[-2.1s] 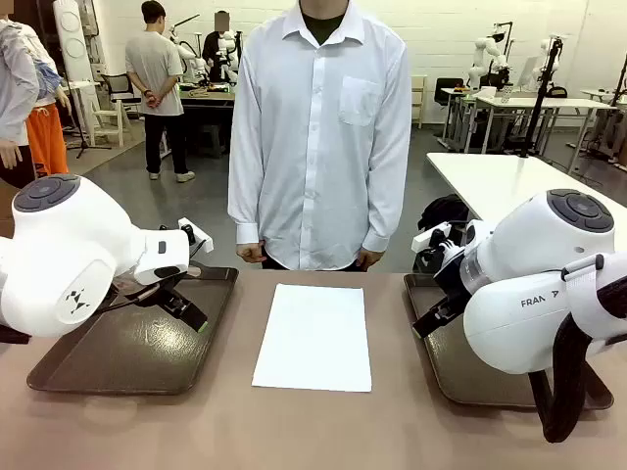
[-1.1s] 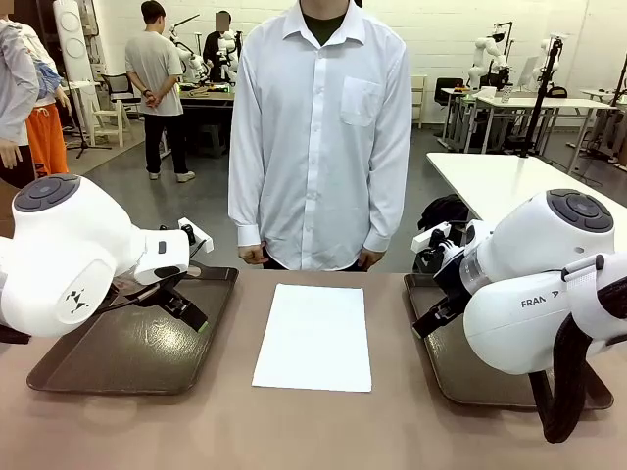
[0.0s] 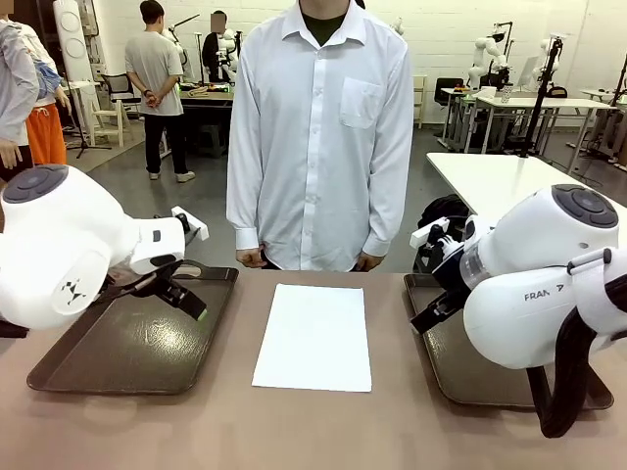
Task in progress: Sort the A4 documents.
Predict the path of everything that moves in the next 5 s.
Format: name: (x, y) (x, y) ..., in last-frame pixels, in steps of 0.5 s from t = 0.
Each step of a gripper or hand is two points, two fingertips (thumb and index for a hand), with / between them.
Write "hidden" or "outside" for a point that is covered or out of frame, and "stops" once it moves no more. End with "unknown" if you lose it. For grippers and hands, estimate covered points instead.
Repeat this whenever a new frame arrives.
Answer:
hand on the left: (264, 263)/(256, 265) (265, 262)/(257, 264) (265, 261)/(257, 263) (265, 261)/(257, 263) (265, 261)/(257, 263) (261, 249)/(254, 254) (279, 267)/(265, 276) (293, 284)/(270, 291) (283, 286)/(269, 286) (277, 282)/(267, 284) (271, 278)/(264, 282)
hand on the right: (358, 267)/(364, 270) (357, 267)/(364, 270) (357, 267)/(363, 270) (357, 267)/(363, 270) (357, 267)/(363, 270) (351, 254)/(354, 266) (364, 267)/(373, 277) (352, 280)/(367, 295) (351, 285)/(360, 294) stops
robot's left gripper: (201, 319)/(169, 298) (192, 269)/(159, 253) (125, 237)/(94, 224) (102, 228)/(74, 215) (112, 230)/(87, 217) stops
robot's right gripper: (447, 308)/(414, 330) (470, 286)/(440, 303) (534, 250)/(506, 259) (537, 237)/(513, 242) (539, 239)/(520, 242) (537, 246)/(518, 252) stops

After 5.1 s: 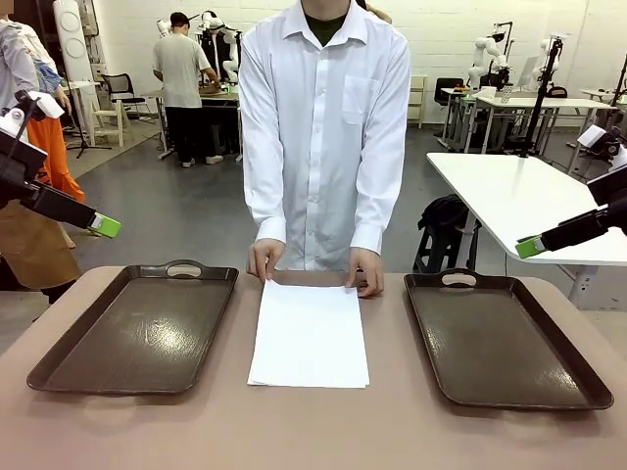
white A4 sheet: (310, 334) (305, 302) (296, 269) (295, 248) (294, 241) (293, 237) (291, 234) (292, 229) (298, 226) (302, 225) (314, 230)
hand on the left: (269, 277)/(264, 282) (257, 252)/(254, 257) (261, 229)/(254, 232) (258, 224)/(250, 227) (260, 222)/(252, 225) (263, 219)/(255, 223) (272, 219)/(260, 221) (241, 227)/(220, 234) (194, 241)/(160, 257) (191, 244)/(158, 263) (195, 245)/(160, 264)
hand on the right: (348, 286)/(360, 295) (345, 266)/(355, 279) (330, 236)/(340, 244) (330, 231)/(341, 236) (331, 228)/(342, 233) (333, 226)/(343, 231) (334, 225)/(343, 232) (334, 222)/(343, 229) (337, 220)/(347, 224) (339, 219)/(349, 224) (349, 222)/(360, 226)

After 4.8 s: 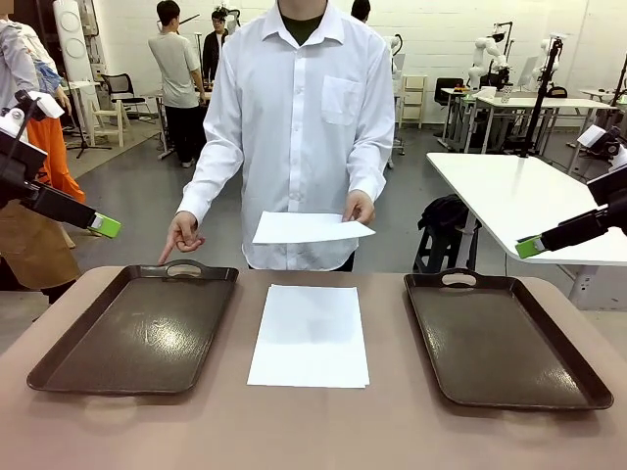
white A4 sheet: (308, 227) (324, 235) (325, 232) (326, 232) (323, 230) (322, 229) (320, 229) (321, 229) (322, 229) (327, 233) (319, 239)
hand on the right: (344, 220)/(355, 225) (357, 224)/(368, 228) (359, 222)/(369, 226) (358, 222)/(369, 226) (357, 221)/(368, 225) (354, 220)/(366, 225) (354, 219)/(366, 225) (354, 219)/(366, 224) (356, 219)/(367, 224) (357, 219)/(369, 224) (357, 228)/(364, 234)
robot's left gripper: (115, 231)/(91, 219) (121, 233)/(97, 224) (169, 225)/(151, 239) (227, 212)/(215, 240) (252, 207)/(242, 238) (275, 207)/(268, 240) (293, 205)/(288, 241) (294, 210)/(292, 233) (291, 218)/(291, 223) (296, 223)/(296, 224) (290, 222)/(290, 222)

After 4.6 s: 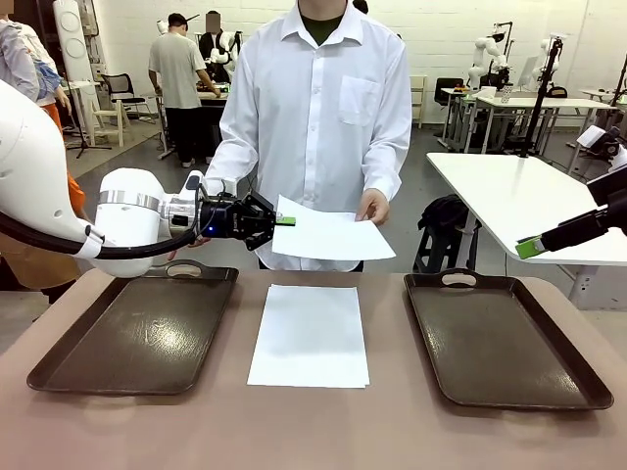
white A4 sheet: (327, 233) (316, 240) (305, 244) (294, 239) (289, 257) (241, 264) (204, 264) (175, 269) (178, 285) (171, 320) (163, 325)
hand on the right: (357, 219)/(369, 224) (357, 230)/(362, 237) (359, 243)/(360, 250) (365, 262)/(371, 266) (362, 266)/(369, 270) stops
robot's left gripper: (295, 224)/(295, 225) (289, 220)/(289, 221) (289, 222)/(289, 222) (289, 222)/(289, 222) (282, 234)/(282, 235) (238, 226)/(238, 227) (192, 234)/(192, 234) (171, 235)/(171, 236) (171, 250)/(170, 250) (159, 285)/(158, 285) (139, 301)/(139, 301)

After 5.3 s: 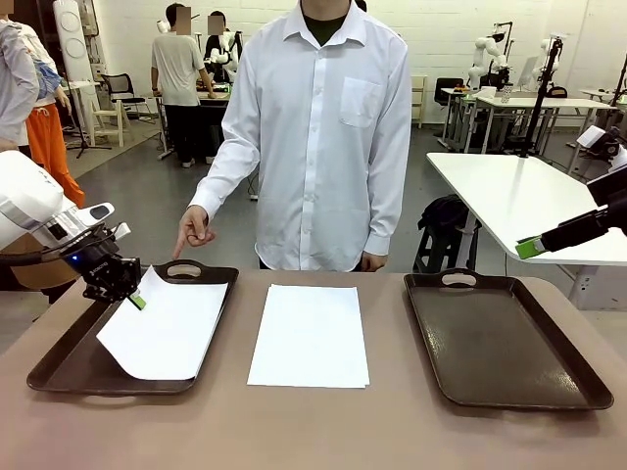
hand on the left: (203, 238)/(173, 258) (203, 238)/(173, 258) (223, 245)/(204, 258) (244, 252)/(235, 257) (252, 259)/(245, 263) (256, 263)/(249, 267) stops
robot's left gripper: (140, 307)/(140, 307) (141, 307)/(136, 310) (142, 299)/(120, 308) (136, 288)/(100, 301) (153, 284)/(118, 301) (142, 288)/(106, 303) (144, 288)/(107, 302) (159, 237)/(125, 240) (117, 206)/(97, 206) (142, 220)/(124, 214) (166, 219)/(141, 215)

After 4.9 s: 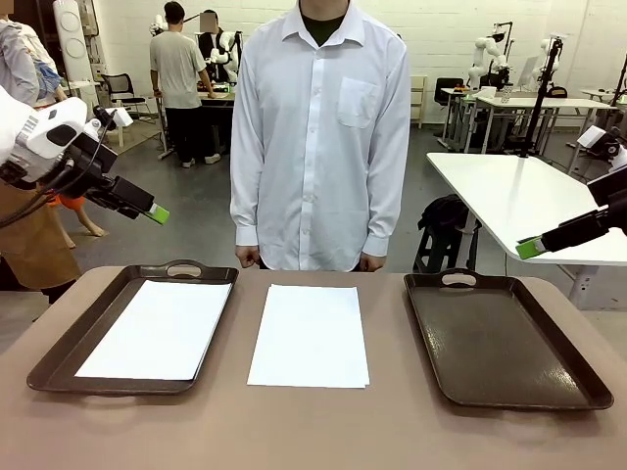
white A4 sheet: (310, 336) (310, 336) (310, 336) (310, 336) (310, 336) (310, 336) (308, 335) (307, 333) (306, 322) (301, 294) (297, 265)
hand on the left: (257, 261)/(250, 265) (257, 261)/(250, 265) (256, 262)/(250, 266) (257, 263)/(250, 267) (264, 265)/(256, 271) (275, 273)/(266, 280) (278, 281)/(270, 283) (274, 277)/(268, 280) (269, 272)/(262, 276) (258, 255)/(252, 258) (247, 237)/(242, 241)
hand on the right: (361, 266)/(367, 270) (361, 266)/(367, 270) (360, 266)/(367, 270) (359, 267)/(366, 271) (358, 271)/(365, 276) (353, 279)/(363, 284) (347, 282)/(358, 285) (350, 283)/(357, 285) (346, 275)/(353, 279) (334, 255)/(343, 260) (322, 234)/(334, 242)
robot's left gripper: (165, 219)/(139, 214) (173, 228)/(153, 224) stops

